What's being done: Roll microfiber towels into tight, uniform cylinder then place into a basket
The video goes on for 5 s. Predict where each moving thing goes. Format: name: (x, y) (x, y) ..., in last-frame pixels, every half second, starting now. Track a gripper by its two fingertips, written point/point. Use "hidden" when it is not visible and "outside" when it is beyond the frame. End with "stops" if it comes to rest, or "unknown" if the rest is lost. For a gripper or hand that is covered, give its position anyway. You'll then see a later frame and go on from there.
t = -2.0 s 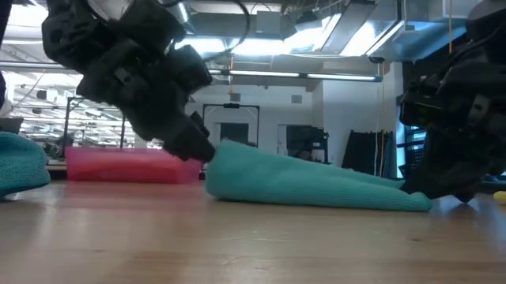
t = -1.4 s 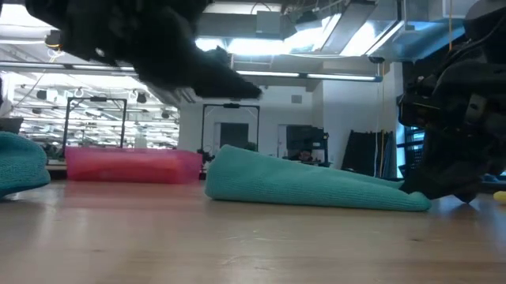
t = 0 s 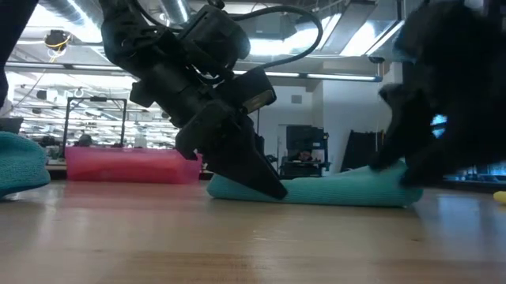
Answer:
teal microfiber towel: (318, 188) (315, 188) (315, 187) (315, 186) (300, 188) (300, 188) (307, 191) (314, 191) (324, 179) (313, 173) (286, 180)
robot's left gripper: (282, 197)/(279, 202) (281, 198)/(279, 202) (282, 182)/(278, 193) (270, 148)/(256, 174) (246, 166)/(224, 195) (230, 172)/(205, 202) (220, 194)/(218, 197) (204, 199)/(204, 199) (217, 175)/(217, 175) (207, 157)/(207, 157) (189, 177)/(189, 177)
robot's right gripper: (404, 180)/(374, 165) (373, 202)/(356, 172) (376, 204)/(371, 194) (380, 204)/(379, 202) (365, 205)/(365, 204) (367, 206)/(366, 205) (367, 206)/(366, 206) (390, 210)/(388, 210) (414, 193)/(414, 194) (402, 171)/(402, 173) (394, 192)/(392, 197)

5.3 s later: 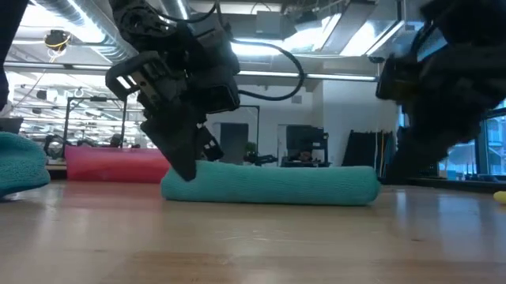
teal microfiber towel: (270, 184) (285, 175) (267, 177) (264, 176) (262, 176) (260, 176) (262, 178) (263, 179) (263, 178) (265, 175) (255, 158)
robot's left gripper: (193, 180)/(193, 180) (211, 165)/(211, 165) (191, 181)/(191, 181) (192, 182)/(192, 182) (211, 166)/(201, 159) (224, 130)/(211, 130) (250, 154)/(238, 174) (268, 177)/(257, 199) (259, 186)/(252, 206) (252, 199)/(251, 200) (250, 180)/(250, 180)
robot's right gripper: (390, 171)/(386, 178) (368, 77)/(354, 88) (299, 154)/(297, 151) (280, 173)/(281, 172) (288, 186)/(290, 185) (288, 188)/(290, 187) (288, 189)/(290, 189) (289, 190)/(291, 190) (289, 191)/(291, 191) (289, 160)/(291, 161) (322, 86)/(323, 89)

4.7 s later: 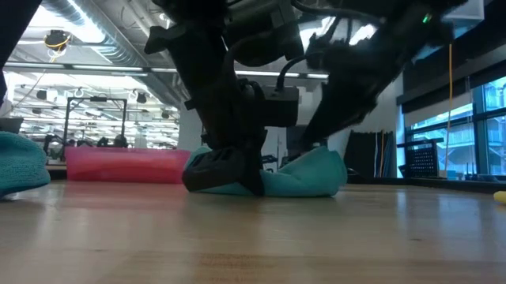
teal microfiber towel: (266, 174) (248, 148) (198, 88) (171, 104) (153, 136) (134, 151) stops
robot's left gripper: (252, 200)/(251, 200) (246, 137)/(246, 137) (200, 79)/(200, 79) (171, 99)/(171, 99) (154, 131)/(154, 131) (137, 150)/(136, 152) (151, 133)/(145, 138) (172, 85)/(170, 86) outside outside outside
robot's right gripper: (304, 139)/(305, 140) (329, 66)/(330, 69) (331, 67)/(331, 68) (323, 75)/(323, 75) (318, 75)/(318, 76) (317, 73)/(317, 74) (315, 72)/(316, 72) (316, 71)/(316, 71) outside outside (355, 16)/(350, 22)

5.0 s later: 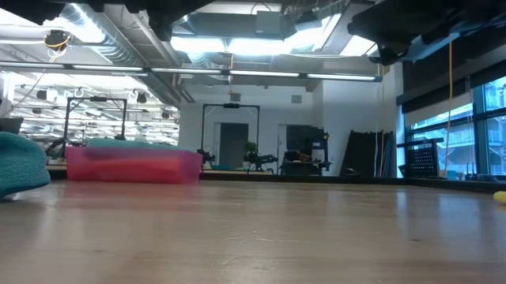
blue-teal microfiber towel: (17, 163) (17, 163) (17, 163) (17, 163) (17, 163) (17, 163) (29, 160) (59, 152) (89, 144) (240, 62) (292, 104)
robot's left gripper: outside outside (226, 2)/outside outside (218, 15)/outside (120, 59)/(110, 46) (23, 122)/(4, 110) (19, 159)/outside (137, 96)/(136, 96) outside outside
robot's right gripper: (355, 16)/(350, 22) (357, 27)/(353, 33) (358, 29)/(353, 35) (343, 53)/(339, 58) (291, 73)/(289, 76) (296, 76)/(294, 78) (297, 77)/(294, 79) (297, 77)/(294, 79) (297, 76)/(294, 78) (380, 1)/(379, 4) (375, 53)/(375, 54)

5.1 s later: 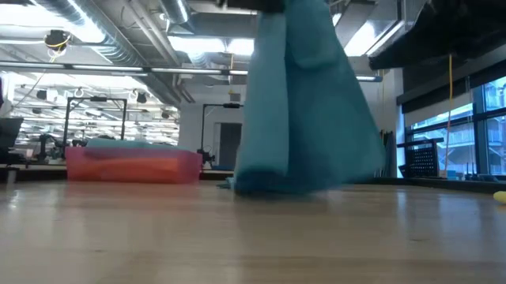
blue-teal microfiber towel: (302, 112) (295, 132) (294, 136) (293, 136) (285, 140) (277, 147) (281, 151) (281, 156) (281, 156) (278, 153) (274, 150)
robot's left gripper: (282, 9)/(282, 9) (283, 64)/(283, 64) (282, 61)/(282, 61) (281, 59)/(281, 59) (281, 61)/(281, 61) (270, 78)/(270, 78) (250, 101)/(249, 106) (265, 90)/(263, 93) (320, 137)/(338, 142) (252, 141)/(263, 155) (218, 113)/(223, 128)
robot's right gripper: (372, 62)/(372, 63) (364, 89)/(359, 95) (391, 179)/(365, 170) (374, 206)/(352, 194) (362, 208)/(359, 205) (362, 147)/(362, 147) (363, 122)/(363, 122) stops

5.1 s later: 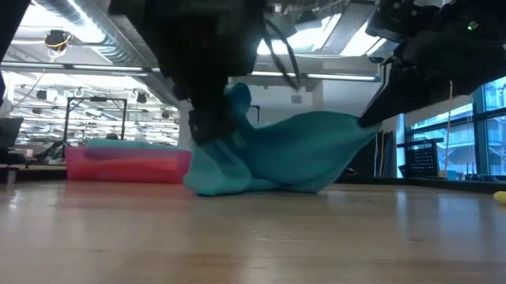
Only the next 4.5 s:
blue-teal microfiber towel: (274, 150) (259, 148) (255, 154) (256, 155) (255, 145) (286, 128) (259, 125) (256, 126) (261, 127) (266, 129)
robot's left gripper: (216, 110)/(221, 125) (170, 114)/(175, 127) (142, 133)/(147, 144) (155, 132)/(176, 100) (198, 158)/(226, 119) (152, 60)/(171, 18) (130, 134)/(150, 112) (169, 141)/(195, 127) (181, 200)/(211, 188) (206, 195)/(226, 188)
robot's right gripper: (361, 122)/(361, 122) (352, 113)/(352, 113) (348, 108)/(348, 108) (336, 92)/(336, 92) (326, 59)/(326, 59) outside outside outside outside outside

